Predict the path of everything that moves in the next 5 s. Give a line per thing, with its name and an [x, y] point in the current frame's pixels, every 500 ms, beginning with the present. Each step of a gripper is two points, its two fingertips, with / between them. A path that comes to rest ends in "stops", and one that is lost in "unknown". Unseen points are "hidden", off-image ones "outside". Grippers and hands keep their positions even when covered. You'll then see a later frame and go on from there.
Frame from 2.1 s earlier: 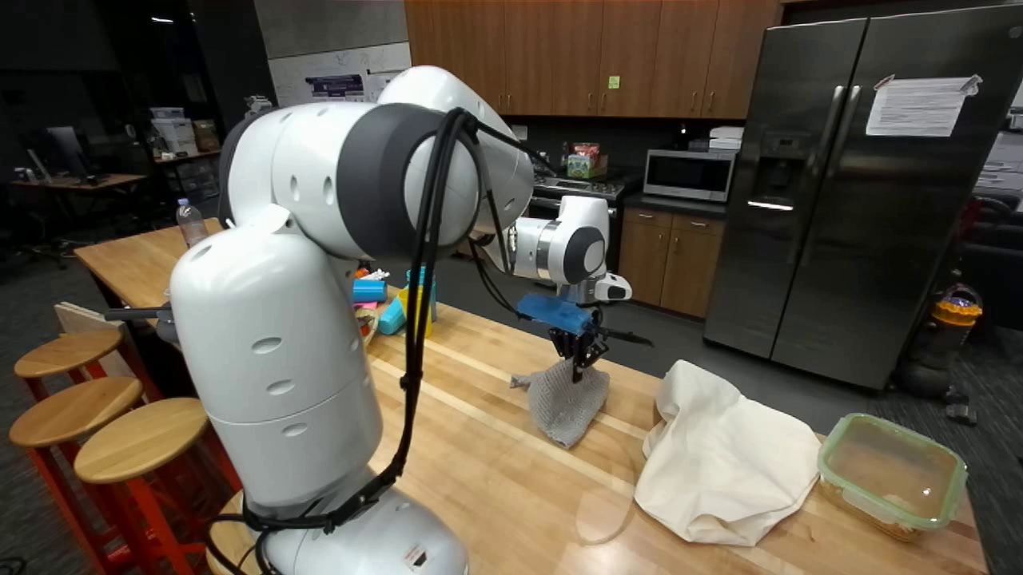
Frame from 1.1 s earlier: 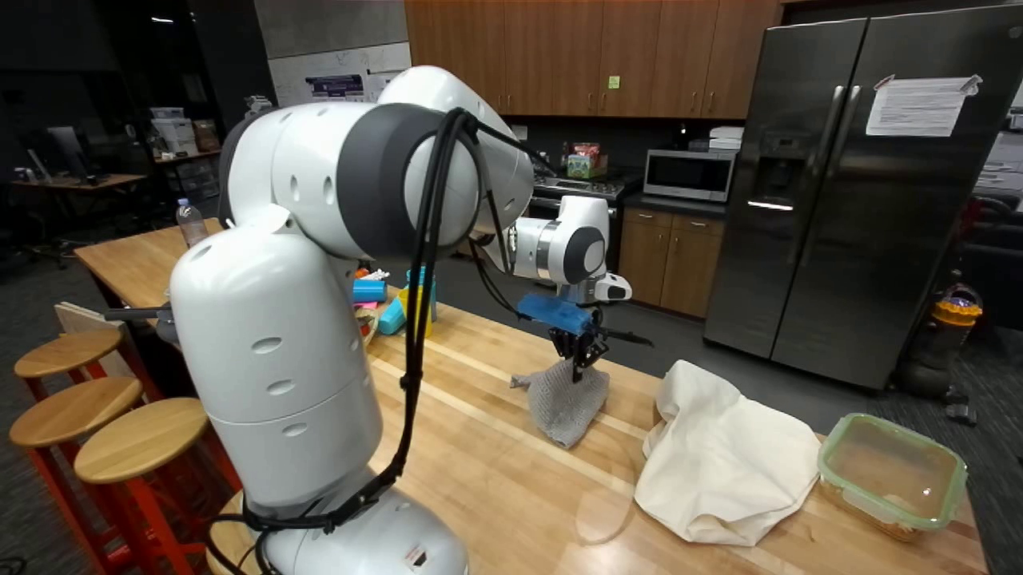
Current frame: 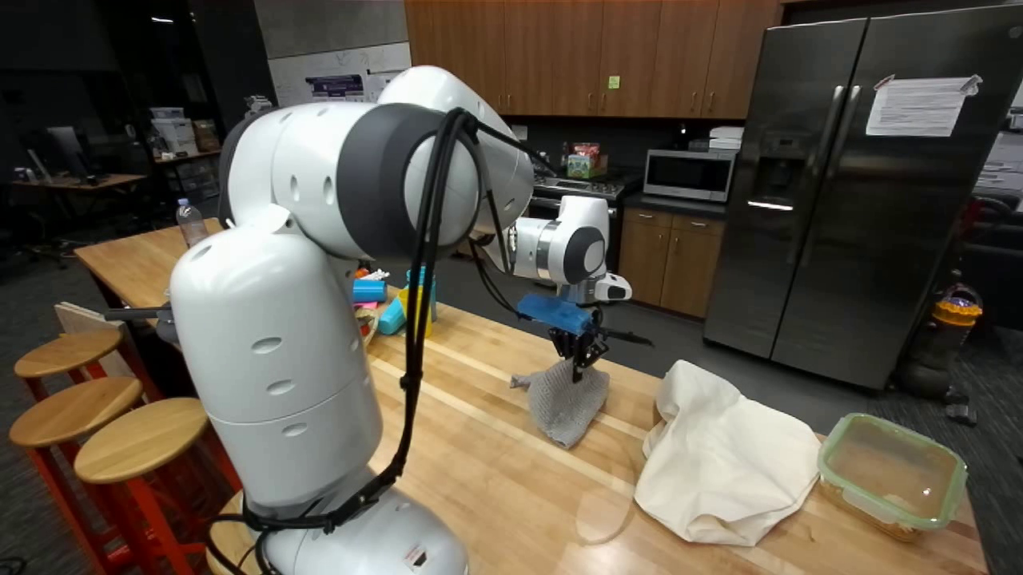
grey knitted cloth: [564, 401] [564, 401] [564, 401] [564, 401] [564, 401] [564, 402] [568, 406] [584, 421] [600, 436] [612, 443] [617, 427]
gripper: [577, 381]/[575, 380] [577, 381]/[575, 380] [577, 381]/[575, 380] [577, 381]/[575, 380] [577, 381]/[575, 380] [577, 381]/[575, 380] [577, 388]/[575, 387] [598, 429]/[596, 428] [628, 456]/[626, 454] [633, 458]/[631, 456] [641, 420]/[639, 418]

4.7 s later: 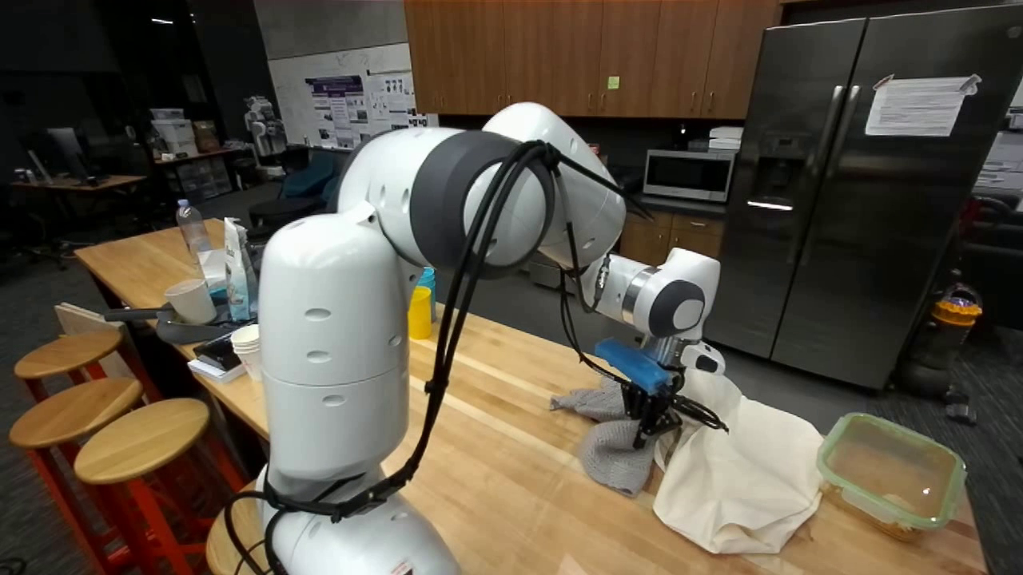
grey knitted cloth: [614, 439] [613, 412] [587, 371] [559, 336] [526, 323] [491, 331] [492, 366] [538, 410] [573, 430] [591, 429] [582, 389]
gripper: [637, 447]/[636, 446] [635, 386]/[633, 385] [598, 335]/[596, 334] [571, 313]/[569, 312] [537, 299]/[534, 298] [501, 304]/[499, 304] [505, 342]/[502, 342] [556, 399]/[554, 398] [603, 434]/[601, 432] [616, 414]/[614, 413] [605, 351]/[603, 350]

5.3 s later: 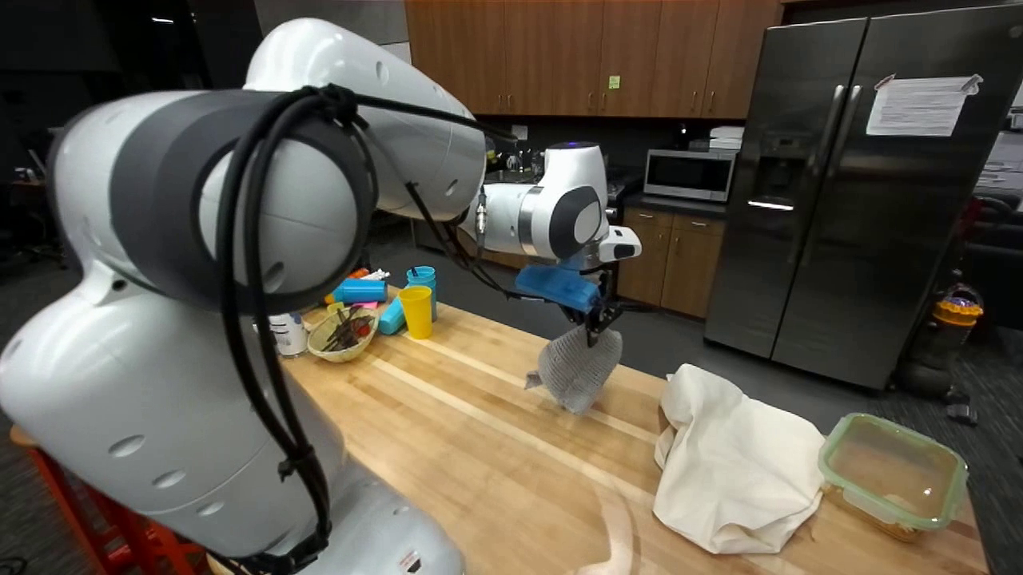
grey knitted cloth: [577, 367] [568, 417] [555, 468] [567, 489] [577, 490] [610, 451] [635, 390] [633, 331] [607, 313] [574, 305] [541, 297]
cream canvas bag: [734, 463] [734, 463] [734, 463] [734, 463] [734, 463] [734, 463] [733, 457] [731, 445] stops
gripper: [592, 345]/[590, 344] [577, 397]/[574, 396] [566, 469]/[564, 467] [583, 507]/[581, 505] [583, 511]/[581, 508] [638, 445]/[636, 443] [676, 376]/[673, 375] [654, 309]/[652, 308] [605, 241]/[602, 241] [561, 192]/[559, 192] [549, 251]/[546, 251]

